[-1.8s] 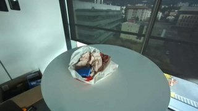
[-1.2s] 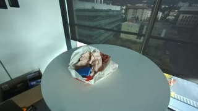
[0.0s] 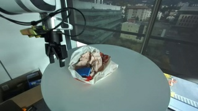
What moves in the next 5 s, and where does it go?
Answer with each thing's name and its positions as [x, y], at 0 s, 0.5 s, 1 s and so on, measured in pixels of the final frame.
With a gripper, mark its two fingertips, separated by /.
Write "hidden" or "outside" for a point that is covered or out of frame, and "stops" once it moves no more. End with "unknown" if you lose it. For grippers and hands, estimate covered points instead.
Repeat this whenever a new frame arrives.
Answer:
pale pink cloth: [91, 62] [91, 62] [91, 62] [91, 62] [91, 62] [91, 63] [91, 63] [91, 63] [92, 64] [94, 61] [97, 54]
metal flashlight with black strap: hidden hidden hidden hidden hidden hidden hidden hidden [91, 68] [92, 59] [93, 43]
gripper: [63, 66]/[53, 63] [75, 68]/[66, 64] [78, 69]/[70, 65] [93, 67]/[85, 64] [95, 66]/[87, 63] [96, 63]/[87, 62] [95, 67]/[87, 67] [95, 68]/[92, 68] [96, 68]/[93, 67] [100, 55]/[97, 55] [100, 41]/[97, 42]

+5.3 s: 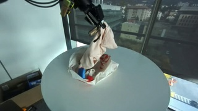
pale pink cloth: [97, 47] [114, 49] [128, 53] [124, 69] [120, 85] [121, 90] stops
metal flashlight with black strap: [94, 31] [105, 18] [114, 11] [114, 40] [113, 68] [120, 85] [122, 88] stops
gripper: [105, 28]/[102, 29] outside [131, 8]/[127, 11] [127, 57]/[125, 56] [123, 74]/[122, 72] [128, 78]/[125, 73] [125, 80]/[122, 71] [106, 58]/[103, 54] [92, 54]/[88, 51] [93, 63]/[88, 60] [92, 67]/[87, 64]

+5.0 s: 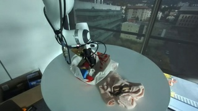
red plush radish with green leaves: [86, 65] [87, 64] [88, 61] [87, 56] [104, 51] [116, 58] [128, 65] [132, 70] stops
gripper: [92, 67]/[87, 64] [90, 67]/[88, 65] [91, 63]/[90, 63] [91, 57]/[90, 58] [108, 51]/[108, 52] [127, 60]/[127, 60] [134, 69]/[134, 68] [128, 63]/[129, 60] [107, 51]/[107, 47] [86, 51]/[85, 48] [77, 59]/[74, 56]

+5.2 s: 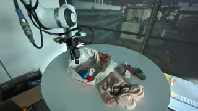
yellow play dough tub: [85, 70] [85, 70] [85, 70] [86, 69] [88, 67] [90, 64] [97, 64] [111, 75] [122, 89] [128, 101] [129, 102]
gripper: [78, 63]/[73, 60] [87, 68]/[80, 65] [90, 67]/[81, 65] [88, 70]/[78, 68] [85, 70]/[80, 69] [89, 64]/[83, 64] [102, 62]/[96, 62] [117, 74]/[112, 72] [127, 80]/[120, 74] [106, 70]/[100, 64] [83, 67]/[78, 62]

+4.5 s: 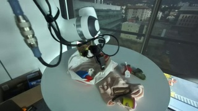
white and red plastic bag: [91, 66] [91, 66] [91, 66] [92, 66] [93, 66] [94, 66] [94, 66] [94, 66] [96, 65] stops
blue box: [82, 75] [82, 75] [82, 75] [84, 76] [85, 77] [86, 76] [85, 76] [86, 77] [89, 77] stops
red toy strawberry: [89, 78] [89, 78] [89, 78] [91, 79] [93, 79] [93, 78] [93, 78] [94, 78] [96, 79] [98, 79] [98, 79]
gripper: [104, 70]/[98, 64] [82, 68]/[78, 63] [83, 74]/[79, 70] [86, 79]/[82, 75] [86, 76]/[84, 75] [87, 76]/[85, 74] [87, 76]/[83, 71] [86, 80]/[82, 73] [88, 78]/[85, 74] [88, 74]/[87, 73] [90, 73]/[89, 72]

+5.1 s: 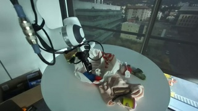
red toy strawberry: [98, 79] [98, 79] [98, 79] [98, 78] [98, 78] [97, 77] [96, 76] [99, 76] [102, 76] [105, 79] [92, 105]
gripper: [91, 74]/[89, 72] [95, 80]/[91, 75] [100, 81]/[97, 75] [102, 79]/[98, 74] [101, 78]/[97, 72] [100, 78]/[97, 74] [98, 78]/[97, 75] [100, 71]/[98, 69] [104, 70]/[103, 67] [109, 78]/[109, 75] [112, 76]/[110, 73]

